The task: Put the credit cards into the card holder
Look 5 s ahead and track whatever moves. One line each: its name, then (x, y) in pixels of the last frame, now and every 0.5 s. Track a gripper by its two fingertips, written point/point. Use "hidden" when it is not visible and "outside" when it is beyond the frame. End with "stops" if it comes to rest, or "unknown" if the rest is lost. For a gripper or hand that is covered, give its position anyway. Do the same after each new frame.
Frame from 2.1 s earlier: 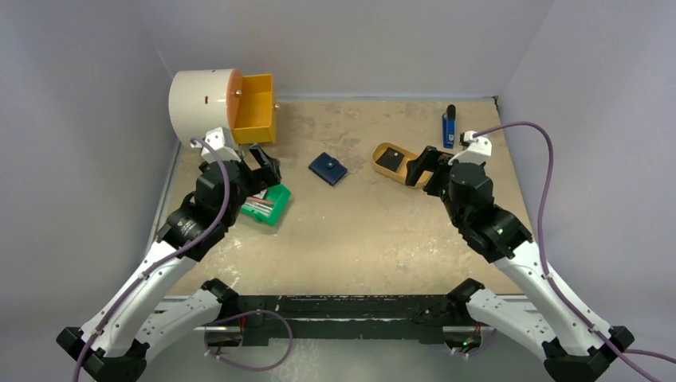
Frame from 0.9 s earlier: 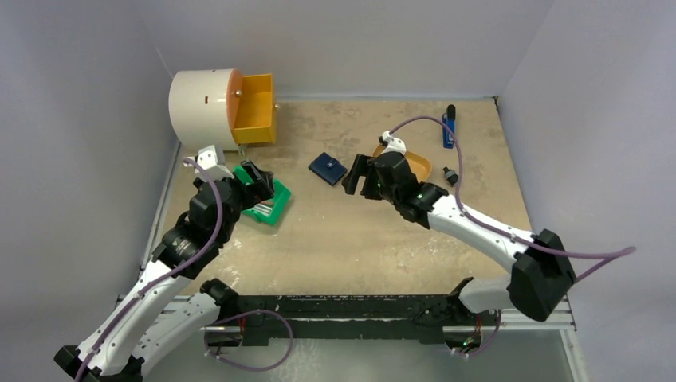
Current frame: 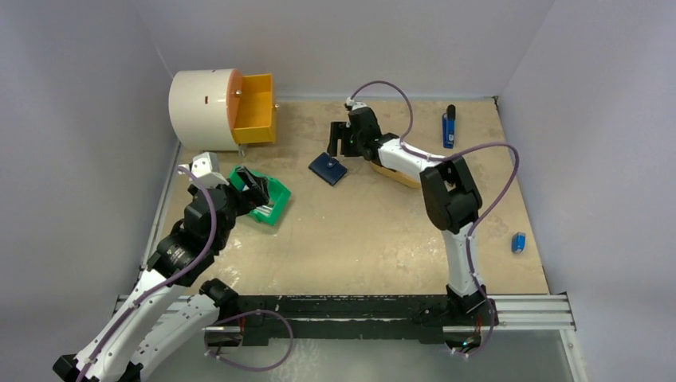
navy blue card holder: (327, 169) (331, 177) (334, 185) (342, 205) (353, 231) stops
robot's left gripper: (234, 189)/(266, 179) (234, 189)/(266, 179) (234, 189)/(266, 179) (268, 199)/(296, 195) (307, 229)/(333, 229) (322, 229)/(334, 229) (329, 228)/(341, 228) (319, 218)/(342, 217) (300, 211)/(326, 204) (332, 221)/(345, 218) (343, 223)/(347, 222)
robot's right gripper: (329, 150)/(349, 150) (329, 161)/(345, 160) (333, 172)/(342, 171) (348, 209)/(357, 209) (356, 217)/(368, 218) (370, 232)/(377, 233) (365, 235)/(371, 235) (364, 229)/(376, 227) (354, 215)/(377, 211) (357, 224)/(370, 221) (351, 228)/(362, 226)

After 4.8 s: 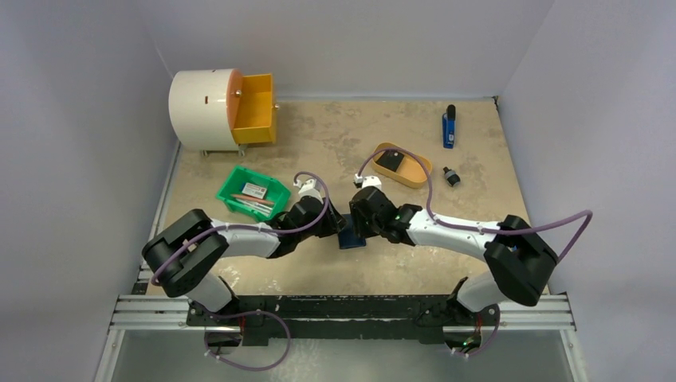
robot's left gripper: (342, 223)/(347, 222) (345, 222)/(346, 222) (346, 222)/(346, 222) (346, 222)/(346, 222) (345, 222)/(346, 222) (348, 222)/(348, 221) (337, 219)/(348, 215) (327, 218)/(344, 212) (328, 222)/(338, 219) (324, 225)/(325, 224) (323, 226)/(325, 225)
robot's right gripper: (353, 229)/(365, 226) (349, 229)/(359, 226) (351, 228)/(361, 225) (355, 227)/(360, 225) (357, 225)/(357, 225) (368, 228)/(368, 228) (370, 223)/(370, 223) (357, 219)/(357, 219) (354, 218)/(354, 218) (372, 232)/(372, 232) (379, 235)/(379, 235)

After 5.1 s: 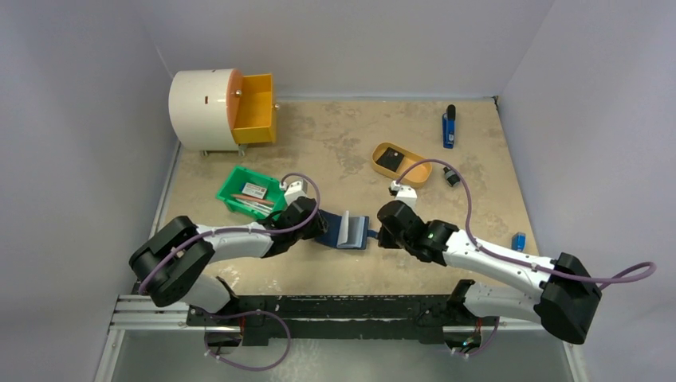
robot's left gripper: (318, 225)/(326, 223) (306, 215)/(322, 211) (334, 212)/(349, 210) (335, 221)/(355, 218) (338, 224)/(359, 223) (338, 223)/(356, 223) (332, 222)/(347, 222) (333, 220)/(340, 220) stops
robot's right gripper: (379, 235)/(379, 235) (377, 230)/(377, 230) (374, 227)/(374, 227) (369, 223)/(369, 223) (368, 223)/(368, 223) (368, 223)/(368, 223) (368, 223)/(368, 223) (368, 224)/(368, 224) (377, 234)/(377, 234) (371, 226)/(386, 226) (342, 228)/(354, 228)

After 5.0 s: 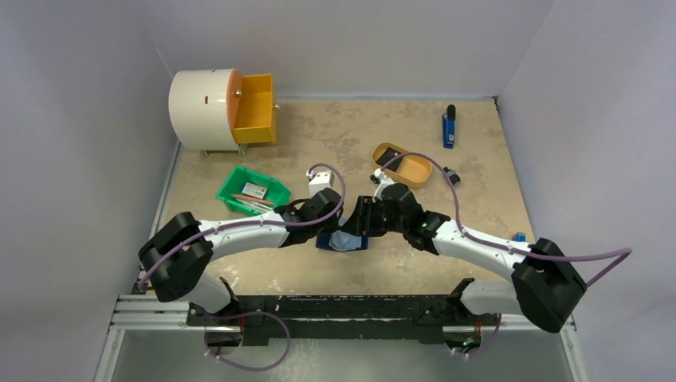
robot's left gripper: (335, 220)/(336, 220) (336, 219)/(337, 219) (336, 219)/(337, 219) (328, 216)/(338, 215) (331, 218)/(340, 217) (344, 224)/(351, 224) (345, 226)/(351, 226) (352, 224)/(358, 224) (340, 214)/(354, 214) (325, 225)/(341, 223) (325, 229)/(340, 229)
robot's right gripper: (342, 228)/(354, 227) (342, 231)/(353, 231) (342, 234)/(345, 234) (353, 236)/(353, 236) (363, 239)/(363, 239) (365, 239)/(368, 239) (365, 229)/(369, 229) (360, 235)/(362, 235) stops

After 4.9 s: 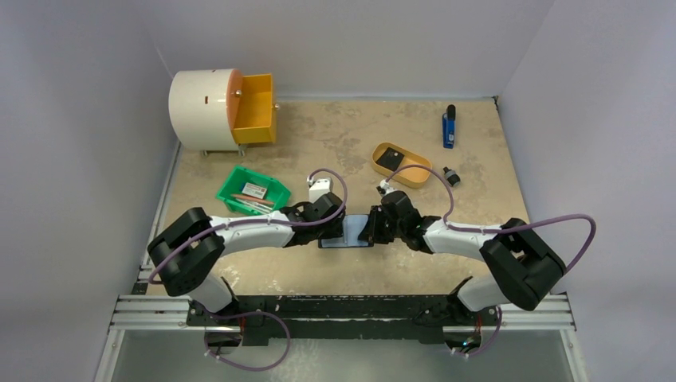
robot's left gripper: (324, 229)/(340, 228) (330, 228)/(343, 228) (332, 227)/(345, 227) (340, 227)/(352, 227) (346, 225)/(351, 225) (330, 220)/(332, 220) (312, 214)/(320, 213) (315, 210)/(328, 209) (301, 206)/(318, 204) (296, 214)/(313, 210) (297, 217)/(314, 214)
robot's right gripper: (359, 237)/(361, 237) (359, 237)/(361, 237) (359, 237)/(361, 237) (359, 237)/(361, 237) (359, 237)/(361, 237) (359, 237)/(361, 237) (360, 236)/(363, 236) (364, 218)/(369, 218) (392, 156)/(405, 161) (393, 156)/(408, 167) (394, 159)/(406, 168)

